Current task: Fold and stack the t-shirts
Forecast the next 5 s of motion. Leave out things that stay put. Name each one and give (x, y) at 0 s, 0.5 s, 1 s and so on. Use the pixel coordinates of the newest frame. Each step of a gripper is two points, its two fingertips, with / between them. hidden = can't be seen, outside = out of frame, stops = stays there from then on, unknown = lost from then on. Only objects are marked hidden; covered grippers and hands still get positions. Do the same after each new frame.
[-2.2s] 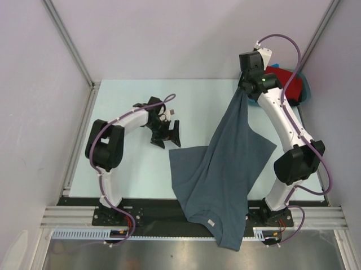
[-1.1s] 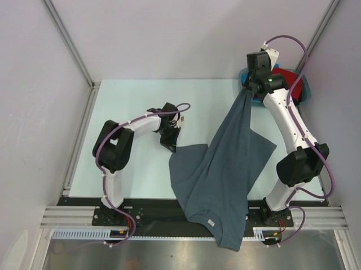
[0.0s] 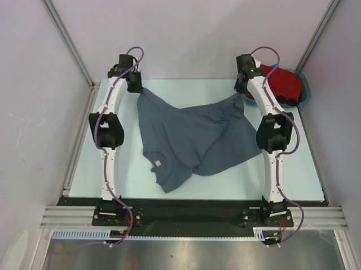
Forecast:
grey-blue t-shirt: (192, 134) (186, 124) (188, 125) stops
robot's left gripper: (141, 92)/(141, 92) (128, 73)/(128, 73) (125, 77)/(137, 70) (150, 99)/(165, 94) (142, 145)/(159, 138) (138, 167)/(155, 160) (147, 163)/(162, 156) (155, 163)/(157, 162) (141, 153)/(144, 152) (135, 171)/(153, 163) (150, 164)/(165, 154)
robot's right gripper: (241, 92)/(241, 92) (239, 98)/(239, 98) (226, 91)/(242, 97) (246, 94)/(264, 98) (236, 114)/(254, 116) (238, 125)/(256, 127) (236, 125)/(254, 127) (237, 127)/(253, 129) stops

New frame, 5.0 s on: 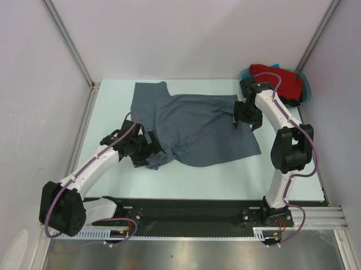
grey-blue t-shirt: (189, 126) (189, 126) (189, 126) (189, 126) (188, 127) (183, 131) (181, 133) (181, 134) (183, 136) (184, 139) (186, 141)
robot's left gripper: (149, 163)/(165, 153) (146, 167)/(162, 156) (137, 165)/(154, 157) (147, 160)/(147, 160) (136, 135)/(136, 135) (118, 144)/(120, 143) (114, 150)/(123, 147) (134, 131)/(140, 129) (139, 122)/(144, 120) (140, 126)/(145, 124) (136, 125)/(142, 123)
robot's right gripper: (237, 129)/(252, 130) (237, 129)/(251, 130) (237, 128)/(251, 130) (237, 128)/(251, 130) (238, 131)/(252, 133) (239, 136)/(253, 137) (240, 141)/(253, 141) (237, 151)/(250, 153) (234, 156)/(247, 155) (245, 177)/(259, 176) (234, 141)/(248, 143)

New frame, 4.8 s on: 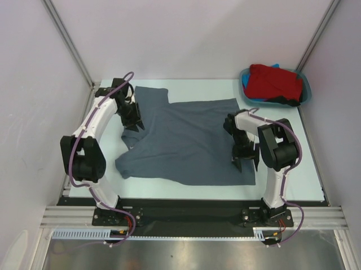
robot's left gripper: (138, 130)/(143, 129) (139, 101)/(145, 98) (144, 92)/(150, 87) (140, 88)/(144, 83) (128, 96)/(134, 92) (137, 97)/(141, 93) (142, 103)/(145, 99) (136, 96)/(141, 91) (134, 94)/(140, 89) (133, 116)/(139, 113) (127, 159)/(131, 158)
robot's right gripper: (242, 171)/(257, 170) (228, 110)/(241, 114) (224, 111)/(237, 115) (220, 106)/(232, 110) (218, 106)/(230, 111) (216, 110)/(228, 115) (217, 111)/(230, 116) (219, 112)/(232, 117) (217, 114)/(230, 118) (212, 118)/(225, 120) (197, 126)/(211, 127)

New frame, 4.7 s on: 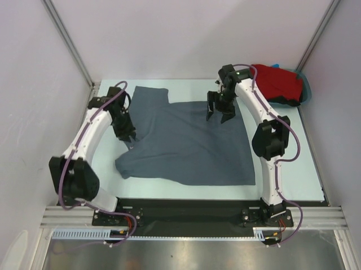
robot's left gripper: (131, 141)/(135, 139) (126, 167)/(130, 166) (130, 177)/(135, 176) (132, 190)/(136, 190) (137, 178)/(140, 177) (140, 169)/(143, 169) (144, 160)/(147, 160) (145, 163)/(149, 164) (143, 164)/(150, 165) (148, 166)/(150, 166) (150, 169)/(150, 169)
robot's right gripper: (207, 120)/(221, 123) (194, 127)/(207, 128) (181, 138)/(194, 137) (182, 141)/(196, 139) (186, 143)/(199, 141) (188, 143)/(202, 141) (190, 145)/(204, 142) (190, 145)/(204, 143) stops

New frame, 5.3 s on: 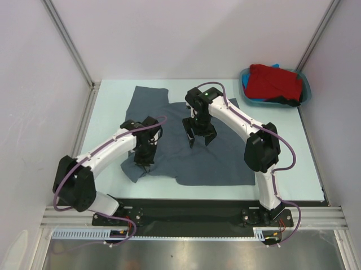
grey-blue t-shirt: (187, 141) (185, 144) (185, 145) (185, 145) (185, 145) (185, 145) (185, 145) (185, 145) (185, 145) (181, 142) (178, 140)
robot's left gripper: (148, 171)/(148, 171) (136, 177)/(151, 178) (131, 176)/(152, 178) (128, 192)/(149, 195) (129, 145)/(149, 143) (129, 130)/(146, 127) (118, 124)/(134, 117) (124, 122)/(139, 115) (126, 119)/(129, 118) (126, 113)/(126, 113) (113, 109)/(126, 100)
robot's right gripper: (191, 148)/(205, 145) (191, 149)/(205, 146) (193, 150)/(206, 147) (193, 148)/(207, 145) (198, 135)/(212, 134) (197, 128)/(210, 127) (202, 120)/(215, 121) (208, 113)/(221, 115) (218, 105)/(229, 111) (220, 103)/(230, 110) (220, 108)/(231, 114)

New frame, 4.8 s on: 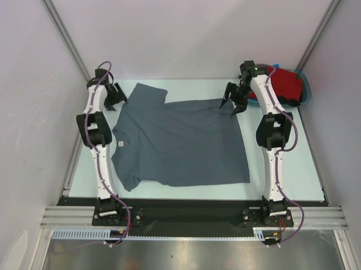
robot's left gripper: (116, 110)/(126, 104) (123, 98)/(133, 88) (128, 96)/(137, 87) (129, 96)/(140, 89) (130, 97)/(136, 94) (132, 97)/(132, 97) (134, 98)/(134, 98) (137, 96)/(137, 96) stops
robot's right gripper: (220, 108)/(231, 114) (219, 110)/(230, 115) (218, 111)/(229, 116) (218, 111)/(229, 116) (218, 110)/(229, 116) (218, 111)/(229, 116) (219, 110)/(230, 116) (224, 103)/(236, 106) (222, 104)/(234, 104) (228, 102)/(232, 103) (228, 105)/(228, 105)

